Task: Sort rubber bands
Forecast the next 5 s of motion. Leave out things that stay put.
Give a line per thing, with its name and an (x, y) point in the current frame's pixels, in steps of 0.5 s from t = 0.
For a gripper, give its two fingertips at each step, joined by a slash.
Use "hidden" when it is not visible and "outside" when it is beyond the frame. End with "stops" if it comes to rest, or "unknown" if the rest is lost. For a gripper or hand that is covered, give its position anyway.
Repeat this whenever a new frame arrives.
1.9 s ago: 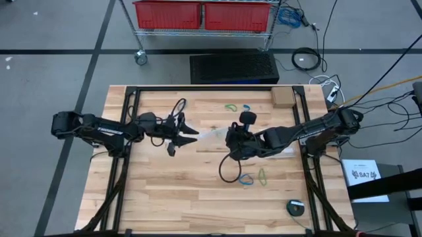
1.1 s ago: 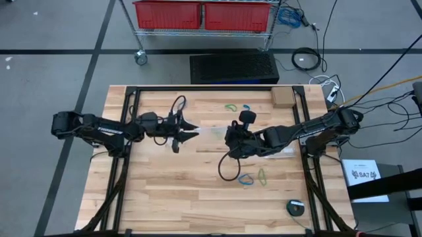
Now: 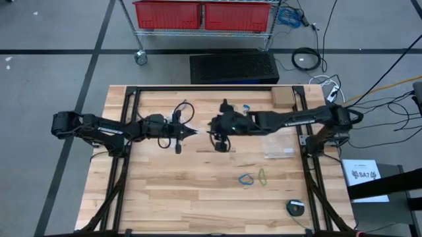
robot's right gripper: (207, 131)/(207, 125) (197, 133)/(198, 128) (198, 132)/(199, 127) (199, 129)/(199, 129) (205, 130)/(205, 130) (216, 128)/(216, 128) (218, 130)/(218, 128) (207, 134)/(208, 126) (200, 134)/(200, 126) (199, 129)/(200, 124) (201, 131)/(201, 130)

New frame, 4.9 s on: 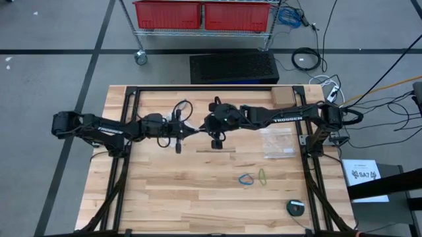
robot's right gripper: (200, 130)/(200, 129) (210, 132)/(210, 131) (224, 134)/(224, 134) (228, 135)/(229, 133) (216, 130)/(217, 125) (210, 130)/(210, 130) (208, 132)/(208, 132) (207, 134)/(207, 134) (207, 129)/(207, 129) (208, 128)/(208, 128) (204, 134)/(204, 134)

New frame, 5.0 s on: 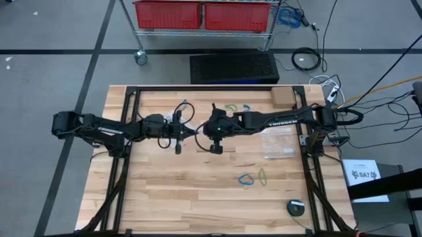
clear zip bag: (210, 131) (210, 133) (211, 136) (211, 136) (212, 138) stops
robot's right gripper: (204, 134)/(204, 134) (205, 137)/(205, 136) (201, 137)/(201, 137) (198, 138)/(200, 131) (198, 140)/(199, 133) (197, 141)/(198, 140) (196, 148)/(198, 138) (203, 147)/(204, 136) (215, 133)/(217, 122) (237, 111)/(240, 101) (245, 113)/(248, 105)

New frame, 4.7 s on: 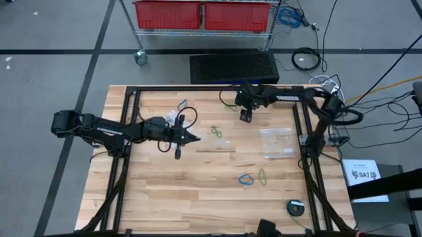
clear zip bag: (214, 141) (214, 141) (214, 141) (214, 140) (213, 139) (213, 139) (210, 136) (206, 129) (190, 120) (175, 108) (167, 95)
blue rubber band: hidden hidden hidden (221, 130) (213, 133) (210, 136) hidden (206, 125) (191, 119) (174, 108) (166, 95)
robot's left gripper: (200, 139)/(200, 139) (200, 139)/(200, 139) (200, 139)/(200, 139) (200, 139)/(200, 139) (200, 138)/(200, 138) (200, 137)/(200, 137) (200, 135)/(200, 135) (197, 128)/(197, 128) (179, 120)/(179, 120) (159, 105)/(159, 105) (155, 104)/(155, 104)
robot's right gripper: (243, 112)/(245, 103) (246, 115)/(247, 111) (240, 123)/(240, 123) (224, 127)/(224, 127) (215, 132)/(215, 132) (210, 136)/(210, 136) (205, 139)/(206, 133) (214, 133)/(216, 124) (210, 127)/(211, 119) (188, 125)/(190, 118) (178, 107)/(183, 101)

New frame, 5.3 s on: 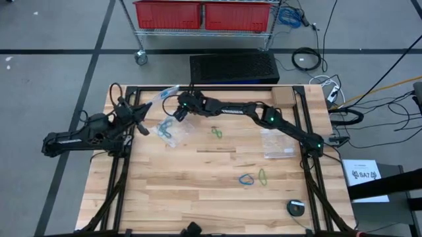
clear zip bag: (166, 94) (167, 95) (167, 96) (167, 98) (167, 99) (168, 100) (172, 101) (174, 100) (175, 99) (179, 100) (189, 104)
blue rubber band: (164, 95) (166, 95) (166, 97) (166, 98) (166, 99) (167, 100) (171, 101) (174, 100) (174, 99) (175, 100) hidden
gray-blue rubber band: hidden hidden hidden hidden hidden (183, 105) (183, 105) (183, 105) (183, 105) (185, 105) (196, 108)
robot's left gripper: (154, 104)/(154, 104) (154, 104)/(154, 104) (154, 105)/(154, 105) (155, 106)/(155, 106) (155, 106)/(155, 106) (155, 107)/(156, 107) (160, 107)/(160, 107) (165, 105)/(165, 105) (167, 102)/(167, 102) (172, 105)/(172, 105) (185, 106)/(185, 106)
robot's right gripper: (178, 106)/(183, 101) (176, 109)/(181, 104) (179, 105)/(182, 100) (180, 120)/(182, 114) (213, 98)/(213, 92) (214, 93)/(214, 92) (212, 91)/(212, 91) (220, 94)/(220, 94) (218, 93)/(218, 93) (216, 98)/(216, 98) (218, 102)/(218, 102)

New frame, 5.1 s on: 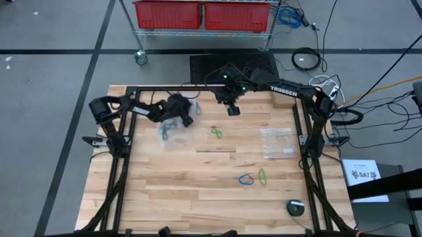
clear zip bag: (191, 105) (200, 107) (189, 99) (184, 94) (183, 95) (183, 95) (183, 96) (183, 97) stops
blue rubber band: hidden (205, 107) (191, 99) (184, 94) (183, 94) (183, 95) (183, 96) (183, 97) (184, 98) stops
gray-blue rubber band: (198, 109) (206, 108) (206, 108) (206, 108) (206, 108) (206, 108) (206, 108) (206, 108) hidden hidden hidden
robot's left gripper: (189, 109)/(189, 109) (197, 111)/(197, 111) (182, 102)/(182, 102) (174, 98)/(174, 98) stops
robot's right gripper: (219, 103)/(219, 103) (223, 109)/(223, 109) (219, 116)/(219, 114) (211, 105)/(214, 99) (207, 105)/(210, 100) (206, 108)/(208, 103) (208, 110)/(210, 105) (208, 111)/(210, 106) (209, 110)/(210, 107) (217, 108)/(217, 107) (221, 99)/(221, 99)

